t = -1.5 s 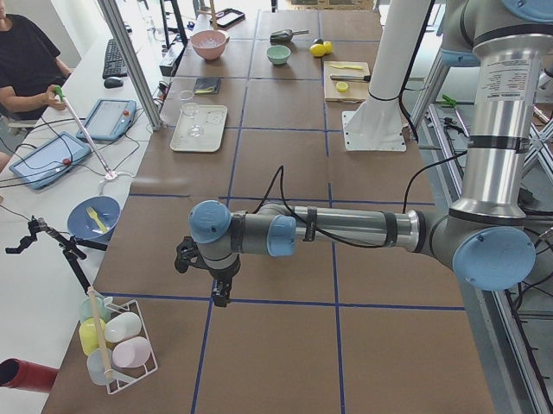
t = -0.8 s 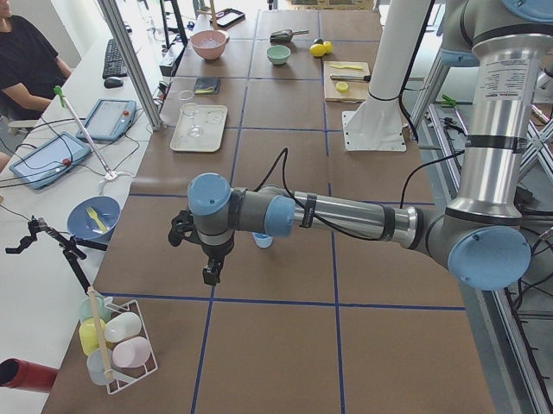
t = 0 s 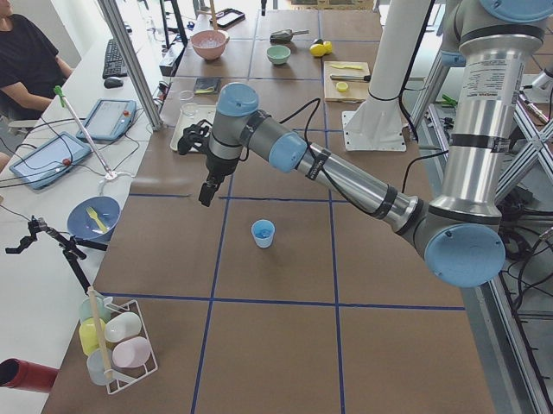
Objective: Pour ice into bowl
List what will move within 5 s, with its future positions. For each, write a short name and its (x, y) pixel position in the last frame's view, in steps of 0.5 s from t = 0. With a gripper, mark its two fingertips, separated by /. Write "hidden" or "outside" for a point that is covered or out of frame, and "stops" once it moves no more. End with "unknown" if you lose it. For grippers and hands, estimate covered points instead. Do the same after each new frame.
green bowl: (278, 54) (278, 54) (278, 54) (278, 54) (278, 54) (275, 52) (264, 56) (261, 72) (265, 86) (268, 91) (271, 97)
robot's left gripper: (206, 205)/(220, 183) (221, 209)/(232, 187) (233, 216)/(243, 193) (233, 214)/(242, 191) (234, 211)/(243, 188) (248, 213)/(253, 190) (264, 225)/(266, 203) (271, 241)/(271, 220) (267, 242)/(267, 221) (263, 246)/(263, 225) (262, 248)/(262, 228)
robot's right gripper: (264, 18)/(264, 13) (269, 34)/(271, 29) (277, 48)/(278, 43) (279, 53)/(280, 48) (279, 54)/(279, 54) (276, 52)/(276, 51) (267, 55)/(267, 55) (265, 73)/(265, 73) (270, 85)/(270, 85) (272, 88)/(272, 88) (275, 95)/(275, 94)

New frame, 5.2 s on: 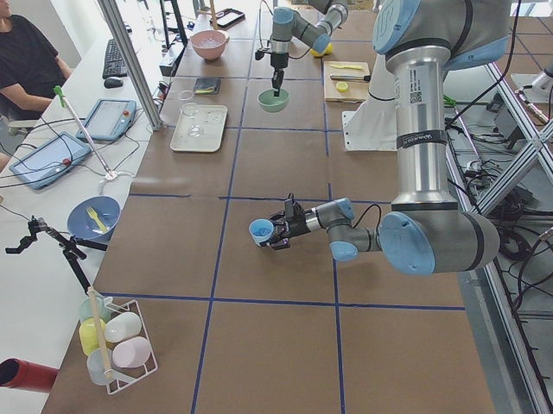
light blue cup: (261, 232) (253, 218) (246, 205) (241, 200) (240, 185) (244, 171) (251, 158) (258, 145) (262, 140) stops
green bowl: (273, 100) (271, 122) (270, 142) (274, 152) stops
robot's left gripper: (261, 245)/(261, 227) (251, 231)/(252, 216) (244, 216)/(245, 202) (237, 212)/(240, 200) (235, 195)/(239, 186) (238, 177)/(242, 171) (249, 160)/(252, 159) (254, 146)/(257, 153) (258, 136)/(261, 148) (259, 131)/(261, 147) (259, 131)/(261, 148)
robot's right gripper: (277, 98)/(277, 98) (276, 114)/(276, 114) (273, 139)/(274, 138) (274, 147)/(276, 143) (268, 126)/(272, 117) (266, 106)/(270, 98) stops

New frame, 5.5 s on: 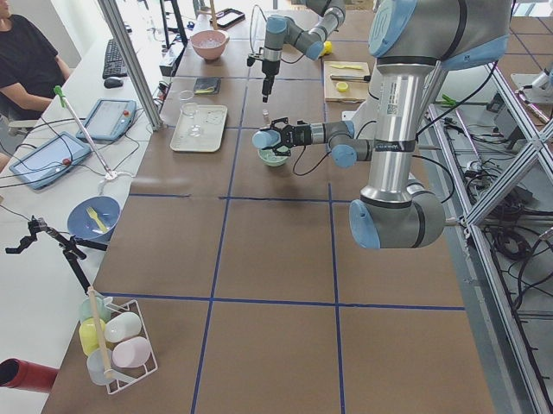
light blue cup: (266, 139) (267, 135) (268, 132) (270, 129) (268, 149) (266, 170) (262, 186) (254, 194) (248, 203) (247, 217) (251, 223)
green bowl: (274, 153) (274, 153) (274, 153) (274, 153) (274, 153) (274, 153) (274, 153) (274, 153) (274, 153) (274, 151) (270, 131)
robot's left gripper: (260, 131)/(262, 148) (260, 129)/(262, 146) (260, 125)/(263, 140) (263, 126)/(269, 138) (266, 139)/(274, 143) (264, 170)/(271, 167) (255, 199)/(261, 192) (251, 204)/(254, 195) (248, 214)/(250, 202) (248, 230)/(248, 217) (250, 236)/(249, 221)
robot's right gripper: (265, 103)/(269, 96) (265, 103)/(269, 96) (266, 104)/(269, 96) (266, 104)/(269, 96) (266, 104)/(269, 97) (268, 111)/(271, 104) (269, 127)/(272, 118) (272, 147)/(275, 136) (275, 151)/(276, 144) (275, 146)/(275, 146) (272, 127)/(272, 126)

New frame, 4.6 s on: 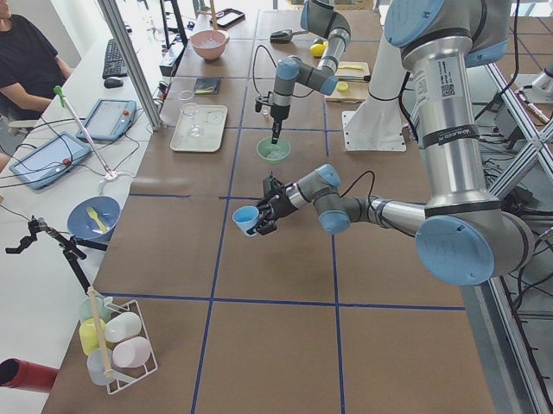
light blue cup: (246, 221) (253, 224) (257, 227) stops
green bowl: (273, 150) (269, 125) (265, 104) (265, 94) (267, 88) (272, 82) (276, 72) (278, 62) (280, 55) stops
robot's left gripper: (248, 232)/(248, 219) (253, 236)/(252, 221) (257, 239)/(256, 225) (257, 240)/(255, 226) (259, 242)/(256, 222) (260, 236)/(257, 215) (253, 219)/(253, 199) (234, 210)/(239, 192) (225, 208)/(231, 190) (222, 213)/(229, 195) (210, 215)/(219, 199)
robot's right gripper: (274, 144)/(274, 143) (271, 120)/(271, 120) (268, 101)/(268, 101) (267, 90)/(267, 90) (267, 86)/(267, 86) (274, 78)/(274, 78) (279, 68)/(279, 68) (278, 54)/(278, 54) (279, 52)/(279, 52) (282, 51)/(281, 47) (281, 34)/(278, 26)

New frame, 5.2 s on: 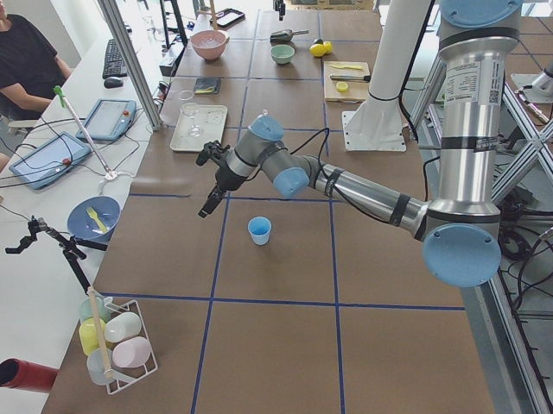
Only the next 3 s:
robot's left gripper: (202, 216)/(212, 199) (203, 239)/(215, 217) (225, 264)/(236, 238) (241, 287)/(249, 257) stops
robot's right gripper: (281, 23)/(277, 14) (283, 3)/outside (283, 1)/outside (283, 2)/outside stops

